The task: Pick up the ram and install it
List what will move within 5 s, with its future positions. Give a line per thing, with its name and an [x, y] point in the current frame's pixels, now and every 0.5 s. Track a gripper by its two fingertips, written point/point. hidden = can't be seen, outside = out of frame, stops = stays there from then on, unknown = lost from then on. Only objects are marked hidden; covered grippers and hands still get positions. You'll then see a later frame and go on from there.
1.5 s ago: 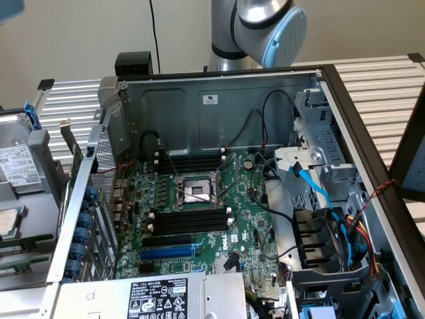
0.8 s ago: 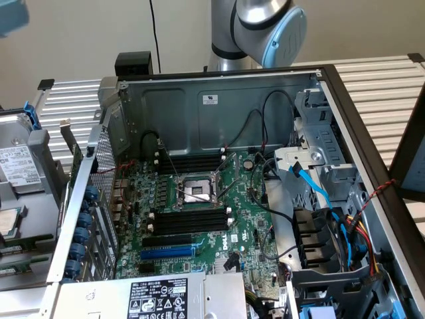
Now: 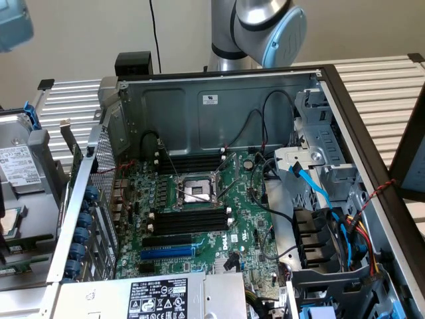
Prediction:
black robot gripper: [4, 264]/[9, 253] [5, 265]/[10, 255] [6, 266]/[10, 257] [7, 267]/[11, 258] [9, 268]/[11, 260] [9, 268]/[11, 261] [9, 267]/[11, 262] [9, 267]/[11, 263] [9, 267]/[11, 264] [8, 264]/[9, 261] [7, 262]/[8, 258]

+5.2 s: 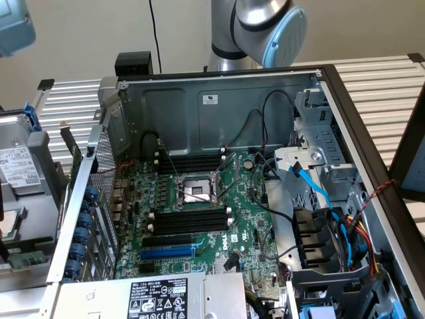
green RAM stick: [5, 263] [2, 255] [0, 247] [0, 233] [0, 219] [0, 205] hidden hidden hidden hidden hidden

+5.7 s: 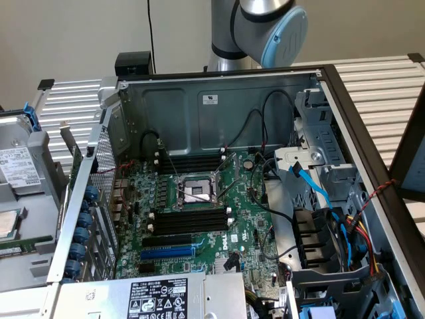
green RAM stick: hidden hidden hidden [0, 139] [0, 139] [4, 139] [16, 138] [33, 137] [51, 135] [68, 134] [82, 131]
black robot gripper: outside outside outside outside outside [2, 136]/[5, 132] [12, 135]/[15, 131] [29, 133]/[31, 130] [46, 131]/[49, 128] [63, 129]/[66, 126] [77, 127]/[80, 124]

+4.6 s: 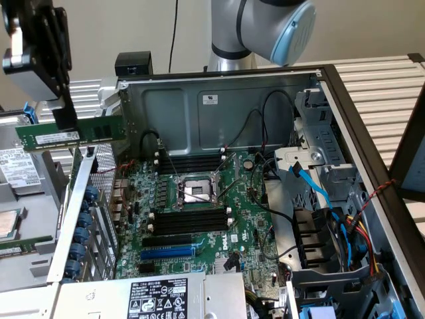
green RAM stick: [71, 134] [85, 131] [98, 128] [111, 125] [124, 123] [135, 120] [141, 117] [147, 115] [152, 112] [157, 110] [161, 108]
black robot gripper: [66, 129]/[69, 126] [80, 126]/[83, 123] [94, 124]/[96, 121] [107, 121]/[109, 118] [121, 119]/[123, 115] [132, 116]/[134, 113] [139, 114]/[141, 111] [145, 111]/[147, 108] [150, 109]/[152, 106] [155, 107]/[157, 104] [160, 105]/[161, 102]

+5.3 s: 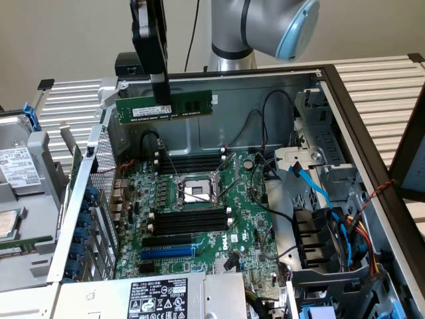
green RAM stick: [164, 107] [168, 106] [171, 104] [174, 103] [175, 103] [176, 102] [176, 102] [176, 102] [177, 107] [177, 111] [178, 113]
black robot gripper: [163, 104]/[164, 100] [167, 102]/[168, 99] [170, 101]/[171, 97] [172, 100]/[174, 96] [173, 99]/[175, 96] [174, 99]/[175, 96] [174, 99]/[175, 96] [174, 99]/[175, 96] [175, 104]/[176, 100] [175, 107]/[177, 104] [176, 110]/[177, 107]

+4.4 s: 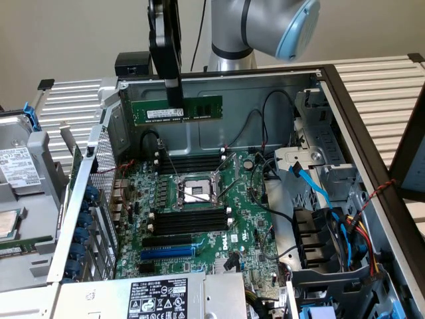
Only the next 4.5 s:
green RAM stick: [177, 110] [178, 113] [178, 117] [179, 124] [180, 135] [181, 153] [182, 171] [183, 176] [185, 182] [186, 188]
black robot gripper: [175, 107]/[177, 104] [176, 109]/[177, 106] [176, 114]/[178, 110] [177, 121]/[178, 118] [178, 132]/[179, 128] [179, 151]/[180, 148] [180, 169]/[182, 166] [182, 175]/[183, 172] [183, 181]/[184, 177] [184, 186]/[185, 183]

